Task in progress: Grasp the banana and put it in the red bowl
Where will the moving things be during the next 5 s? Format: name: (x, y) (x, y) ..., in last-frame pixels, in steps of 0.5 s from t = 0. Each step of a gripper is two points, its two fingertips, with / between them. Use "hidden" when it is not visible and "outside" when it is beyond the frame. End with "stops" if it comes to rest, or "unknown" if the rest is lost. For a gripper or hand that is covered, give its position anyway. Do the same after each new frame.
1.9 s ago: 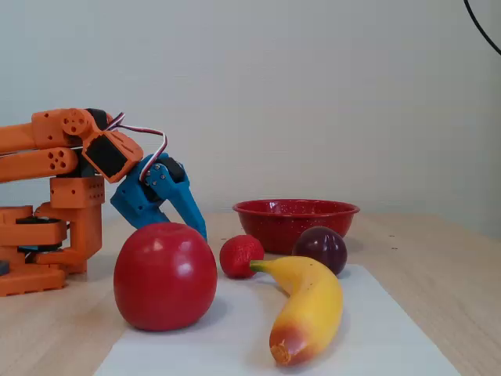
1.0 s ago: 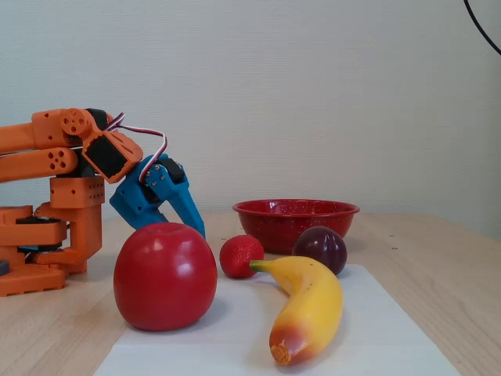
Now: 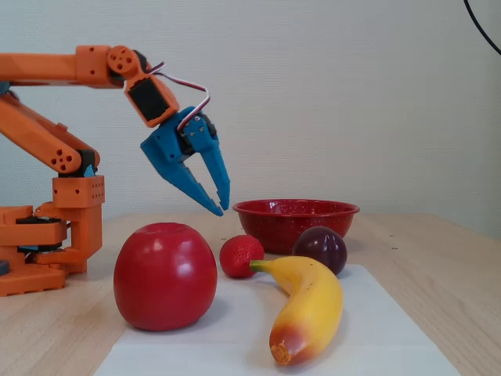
blue gripper: (222, 215)/(227, 209) (241, 192)/(247, 187) (257, 171)/(263, 165) (249, 167)/(257, 162) (259, 191)/(267, 187) (267, 222)/(314, 205) (274, 253)/(369, 219) (280, 282)/(414, 236) (280, 300)/(410, 260) (282, 307)/(394, 287) (284, 309)/(378, 306)

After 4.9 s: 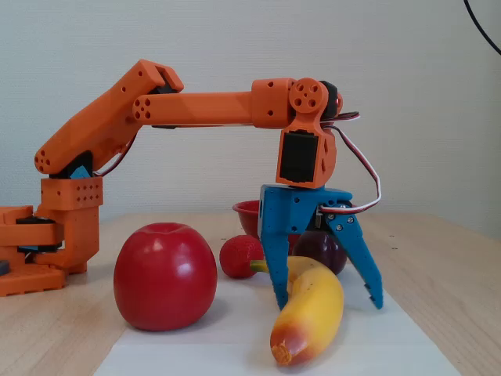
yellow banana: (308, 305) (306, 293) (303, 281) (291, 244) (270, 179) (268, 156) (267, 133) (274, 148) (297, 183) (306, 201) (310, 201)
blue gripper: (284, 312)/(380, 308) (284, 300)/(367, 299) (285, 289)/(353, 290) (279, 254)/(337, 255) (266, 194)/(321, 192) (265, 172)/(312, 163) (264, 149)/(302, 135) (272, 164)/(303, 147) (277, 196)/(309, 176) (272, 198)/(302, 183) (272, 169)/(282, 163)

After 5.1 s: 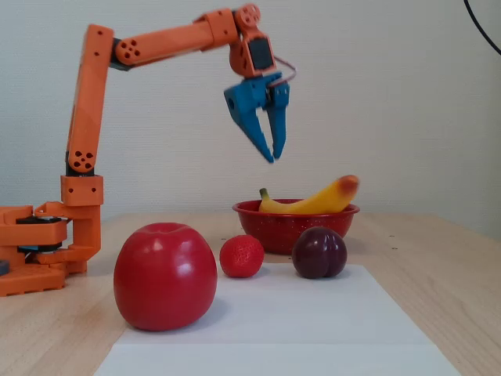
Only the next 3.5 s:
blue gripper: (272, 163)/(278, 158) (258, 122)/(263, 117) (235, 114)/(240, 108) (235, 154)/(238, 147) (250, 198)/(251, 189) (246, 214)/(247, 206) (215, 244)/(218, 237) (202, 248)/(207, 243)

